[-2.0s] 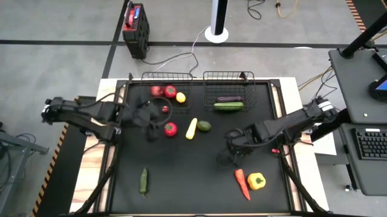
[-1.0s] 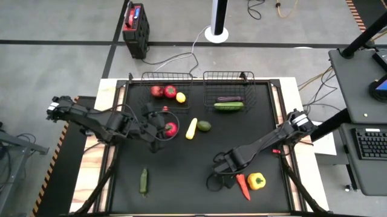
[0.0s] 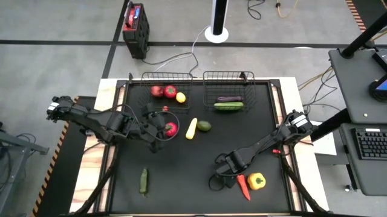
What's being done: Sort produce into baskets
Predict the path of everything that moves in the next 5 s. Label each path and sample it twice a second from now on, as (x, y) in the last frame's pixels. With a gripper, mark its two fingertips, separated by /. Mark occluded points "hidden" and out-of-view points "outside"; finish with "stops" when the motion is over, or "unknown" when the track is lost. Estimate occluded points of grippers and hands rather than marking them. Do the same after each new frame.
orange carrot: (242, 183) (242, 184) (232, 182) hidden hidden (236, 87) (233, 92) (233, 95) (230, 95) (229, 95) (216, 95)
left gripper: (163, 137)/(159, 122) (163, 137)/(159, 122) (163, 138)/(159, 122) (159, 145)/(155, 128) (153, 159)/(151, 142) (146, 175)/(148, 159) stops
right gripper: (235, 178)/(244, 174) (235, 179)/(243, 174) (225, 177)/(233, 172) (214, 142)/(221, 137) (219, 115)/(225, 109) (229, 89)/(234, 82) (227, 93)/(232, 87) (227, 96)/(231, 90) (226, 98)/(229, 90) (225, 98)/(229, 90) (224, 101)/(229, 88)

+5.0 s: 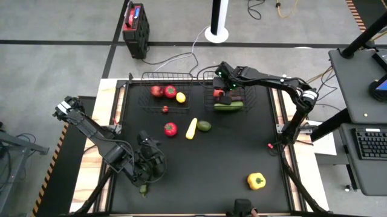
left gripper: (146, 174)/(147, 157) (146, 174)/(147, 157) (148, 173)/(148, 156) (157, 167)/(156, 150) (170, 158)/(168, 141) (184, 149)/(180, 132) (197, 139)/(187, 127) (196, 136)/(186, 129) (195, 135)/(186, 129) (193, 134)/(186, 130) (192, 137)/(185, 132)
right gripper: (224, 101)/(229, 88) (223, 100)/(228, 87) (225, 112)/(228, 97) (228, 126)/(231, 110) (232, 136)/(234, 121) (235, 144)/(237, 129) (238, 144)/(241, 127) (238, 144)/(241, 128) (238, 144)/(240, 128) (236, 145)/(238, 129) (226, 148)/(228, 133)

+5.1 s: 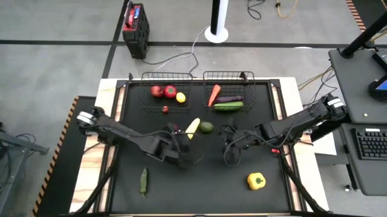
yellow corn cob: (192, 129) (189, 145) (189, 146) (189, 147) (190, 140) (203, 120) (220, 106) (236, 92) stops
left gripper: (192, 138)/(185, 132) (184, 157)/(180, 145) (185, 157)/(181, 145) (186, 157)/(181, 145) (187, 153)/(181, 141) (185, 150)/(180, 138) (179, 145)/(175, 133) (174, 139)/(171, 127) stops
right gripper: (224, 149)/(226, 134) (209, 148)/(212, 131) (195, 149)/(198, 133) (184, 149)/(187, 136) (185, 141)/(189, 134) (197, 122)/(201, 116) (215, 109)/(219, 102) (233, 96)/(236, 87) (233, 96)/(237, 87) (234, 95)/(237, 87) (232, 99)/(237, 86)

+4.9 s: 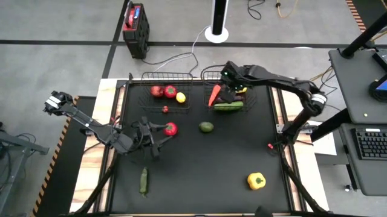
red tomato: (171, 129) (171, 129) (171, 129) (171, 129) (171, 129) (171, 129) (171, 129) (171, 129) (170, 125) (169, 118) (168, 111)
left gripper: (172, 137)/(169, 126) (172, 137)/(169, 128) (167, 154)/(164, 139) (176, 157)/(168, 142) (180, 151)/(168, 139) (180, 141)/(165, 132) (179, 135)/(164, 128) (178, 132)/(164, 127) (176, 129)/(164, 123) (173, 123)/(164, 114) (170, 117)/(164, 105)
right gripper: (232, 98)/(237, 84) (231, 107)/(235, 92) (223, 125)/(226, 110) (223, 131)/(226, 116) stops

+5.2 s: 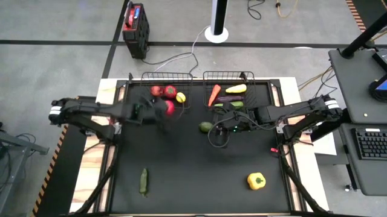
red tomato: (167, 108) (164, 103) (161, 99) (159, 95) (162, 95) (165, 96) (165, 96) (165, 96) (164, 99) (163, 101) (163, 102)
left gripper: (169, 115)/(164, 102) (166, 110)/(161, 98) (162, 105)/(157, 94) (160, 101)/(155, 90) (162, 101)/(159, 90) (165, 102)/(161, 91) (165, 102)/(161, 91) (167, 104)/(160, 91) (166, 105)/(158, 90) (166, 106)/(159, 91) (166, 120)/(163, 104)

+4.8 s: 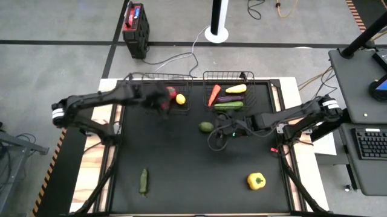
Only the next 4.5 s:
green avocado: (206, 127) (206, 127) (206, 127) (206, 127) (203, 129) (197, 135) (192, 140) (187, 145) (186, 148) (186, 148)
left gripper: (166, 109)/(161, 93) (167, 136)/(165, 119) (166, 142)/(163, 125) (164, 147)/(161, 130) (165, 150)/(162, 134) (170, 151)/(167, 136) (175, 152)/(171, 137) (180, 153)/(176, 138) (186, 156)/(182, 141) (186, 155)/(183, 143)
right gripper: (219, 136)/(223, 121) (215, 138)/(218, 123) (210, 136)/(214, 123) (206, 134)/(210, 123) (202, 135)/(205, 125) (196, 140)/(200, 130) (191, 146)/(194, 135) (187, 150)/(190, 140) stops

